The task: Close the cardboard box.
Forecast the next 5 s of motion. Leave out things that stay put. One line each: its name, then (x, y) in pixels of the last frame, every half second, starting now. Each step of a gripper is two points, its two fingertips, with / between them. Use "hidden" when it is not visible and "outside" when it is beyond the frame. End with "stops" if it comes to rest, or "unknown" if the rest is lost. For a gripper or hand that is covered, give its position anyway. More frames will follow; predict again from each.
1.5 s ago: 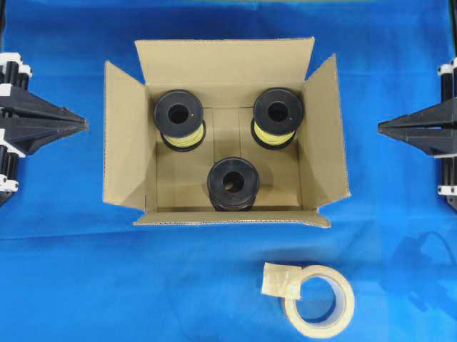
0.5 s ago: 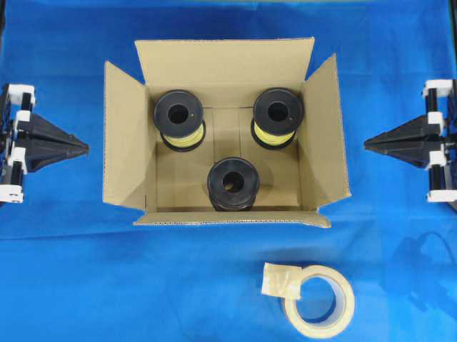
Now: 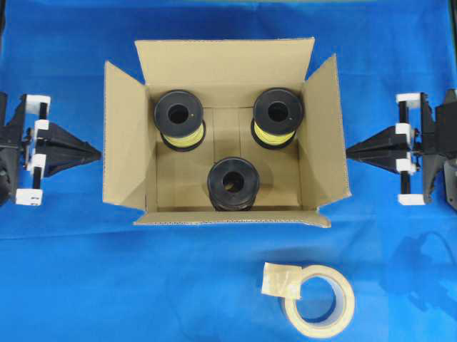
cardboard box: (227, 133) (228, 133) (228, 133) (228, 133) (228, 133) (228, 128) (228, 121) stops
robot's left gripper: (96, 155)/(96, 158) (135, 152)/(135, 155) (174, 152)/(174, 155) (192, 154)/(192, 157) (196, 154)/(196, 157) (226, 106)/(227, 109) (245, 68)/(246, 71) (252, 79)/(253, 82) stops
robot's right gripper: (349, 157)/(349, 151) (326, 150)/(326, 144) (305, 148)/(305, 142) (276, 152)/(277, 147) (274, 154)/(275, 148) (273, 154)/(274, 148) (274, 154)/(274, 148) (274, 154)/(274, 148) (281, 152)/(282, 146) (350, 234)/(348, 226) (335, 290)/(331, 283)

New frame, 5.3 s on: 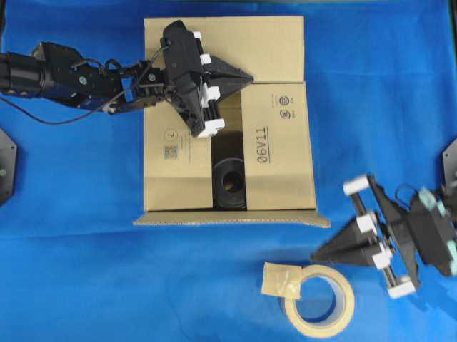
cardboard box: (228, 121) (228, 120) (228, 120) (228, 120) (228, 120) (228, 123) (228, 132) (228, 140) (229, 150) stops
robot's left gripper: (250, 81)/(251, 84) (250, 82)/(251, 84) (250, 82)/(251, 84) (247, 76)/(248, 79) (237, 10)/(238, 13) outside (212, 8)/(213, 10) (214, 24)/(215, 27) (203, 85)/(204, 88) (190, 112)/(190, 115) (186, 116)/(186, 119)
robot's right gripper: (320, 268)/(317, 262) (304, 197)/(303, 191) (294, 180)/(294, 175) (293, 179)/(293, 174) (293, 179)/(293, 174) (293, 179)/(293, 174) (293, 178)/(293, 172) (292, 176)/(292, 170) (291, 170)/(291, 164) (290, 168)/(291, 162) (289, 164)/(289, 158)

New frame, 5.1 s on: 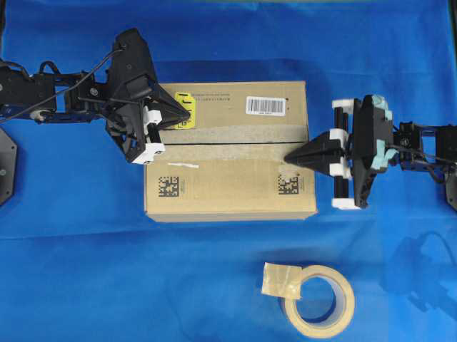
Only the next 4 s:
robot's left gripper: (186, 117)/(186, 119) (187, 119)/(187, 121) (185, 124)/(186, 127) (166, 130)/(166, 133) (172, 142)/(172, 145) (172, 144)/(172, 147) stops
robot's right gripper: (288, 160)/(289, 154) (288, 143)/(289, 137) stops

